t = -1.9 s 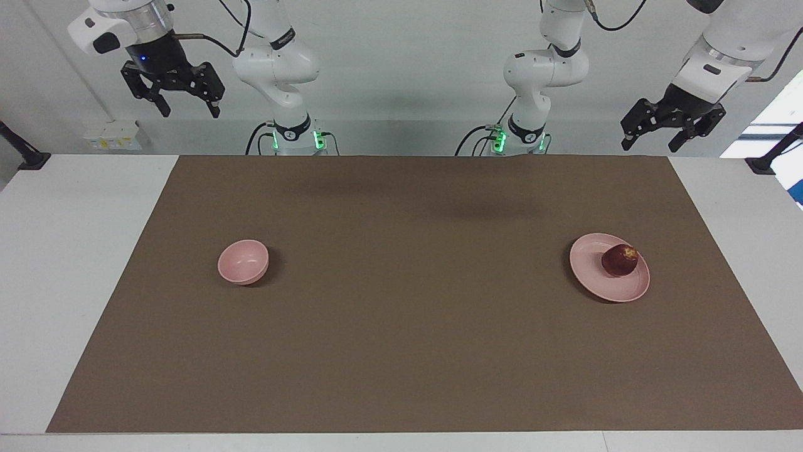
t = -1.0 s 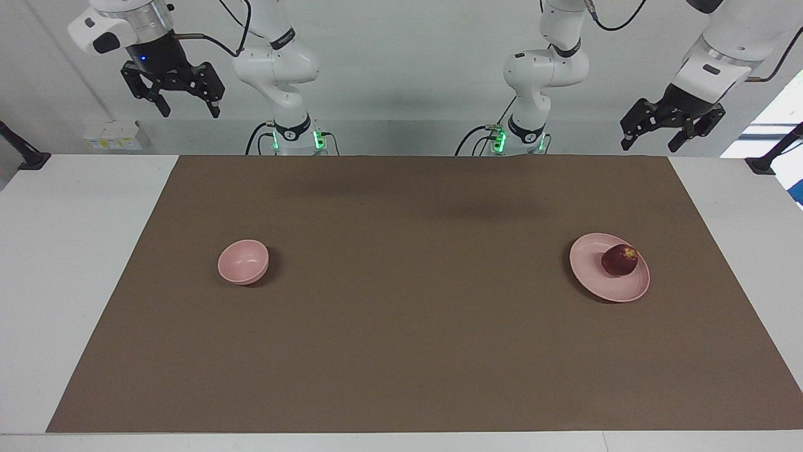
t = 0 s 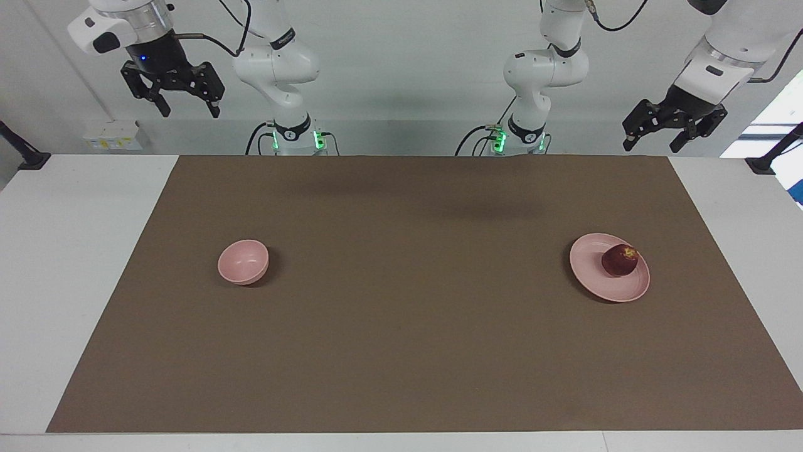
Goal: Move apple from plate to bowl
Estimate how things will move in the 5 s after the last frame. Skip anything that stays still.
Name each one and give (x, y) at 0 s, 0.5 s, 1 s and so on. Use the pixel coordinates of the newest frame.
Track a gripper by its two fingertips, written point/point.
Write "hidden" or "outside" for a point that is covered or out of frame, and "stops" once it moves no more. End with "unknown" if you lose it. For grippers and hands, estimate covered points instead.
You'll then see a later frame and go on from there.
red apple: (620, 260) (620, 260) (620, 260) (620, 260) (620, 260) (620, 260) (616, 259) (603, 249) (565, 229) (503, 213) (444, 196)
robot's left gripper: (629, 148)/(673, 148) (631, 161)/(674, 162) (621, 198)/(661, 197) (626, 223)/(664, 224) (619, 252)/(654, 252) (616, 259)/(649, 258) (614, 261)/(637, 260) (603, 252)/(627, 253) (569, 224)/(590, 229) (500, 206)/(518, 215) (440, 187)/(456, 198)
robot's right gripper: (168, 113)/(215, 114) (168, 113)/(214, 114) (169, 114)/(215, 115) (170, 117)/(215, 118) (174, 127)/(219, 127) (182, 142)/(227, 141) (194, 149)/(238, 147) (207, 149)/(249, 147) (243, 139)/(277, 140) (285, 126)/(308, 133) (314, 132)/(329, 146)

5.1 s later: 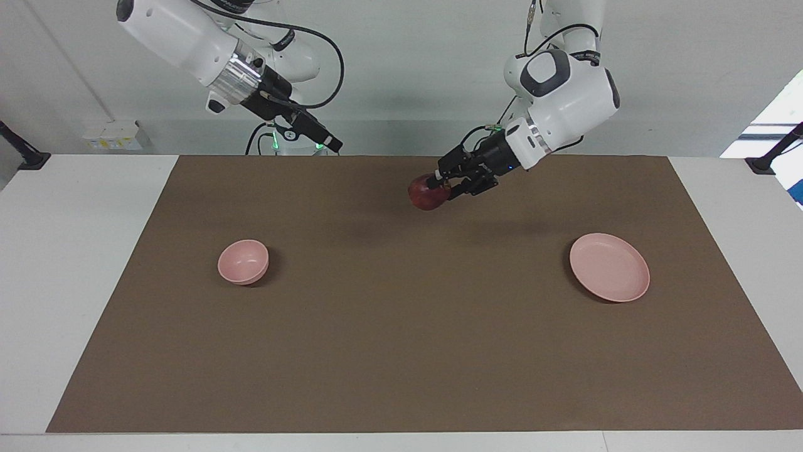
red apple: (428, 192) (411, 184) (393, 168) (388, 158) (388, 158) (384, 157) (372, 159) (338, 169) (288, 203) (259, 234) (243, 254)
robot's left gripper: (430, 185)/(446, 197) (416, 178)/(431, 190) (395, 158)/(409, 173) (387, 150)/(401, 166) (387, 151)/(402, 166) (385, 148)/(400, 164) (390, 146)/(414, 168) (439, 177)/(473, 191) (523, 204)/(562, 208) (587, 206)/(629, 209) (620, 178)/(665, 182)
robot's right gripper: (324, 133)/(340, 148) (346, 143)/(358, 167) (373, 155)/(382, 184) (386, 150)/(397, 178) (388, 153)/(398, 176) (386, 151)/(396, 173) (374, 156)/(383, 178) (329, 158)/(346, 173) (278, 197)/(308, 201) (245, 243)/(275, 242) (232, 255)/(262, 254)

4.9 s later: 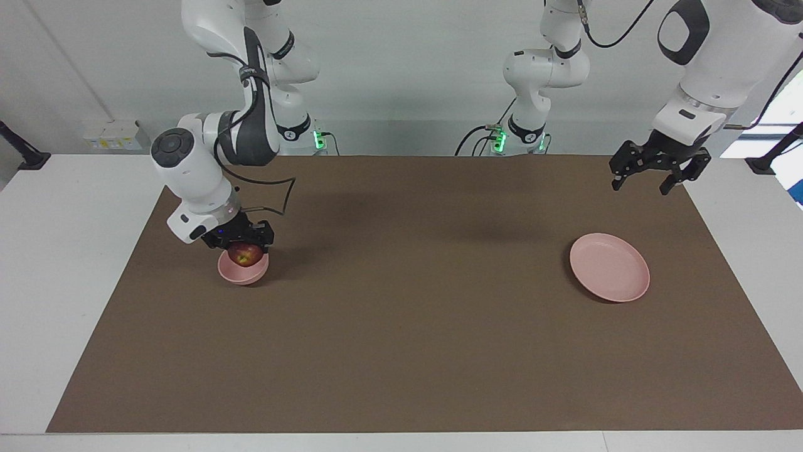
robot's left gripper: (618, 186)/(663, 189) (621, 173)/(667, 177) stops
robot's right gripper: (234, 253)/(264, 251) (227, 259)/(256, 256) (228, 260)/(256, 257) (231, 261)/(259, 258) (231, 264)/(259, 261) (232, 265)/(260, 262) (228, 264)/(262, 261) (221, 263)/(257, 260) (202, 228)/(241, 228) (189, 178)/(232, 180) (169, 136)/(215, 138)

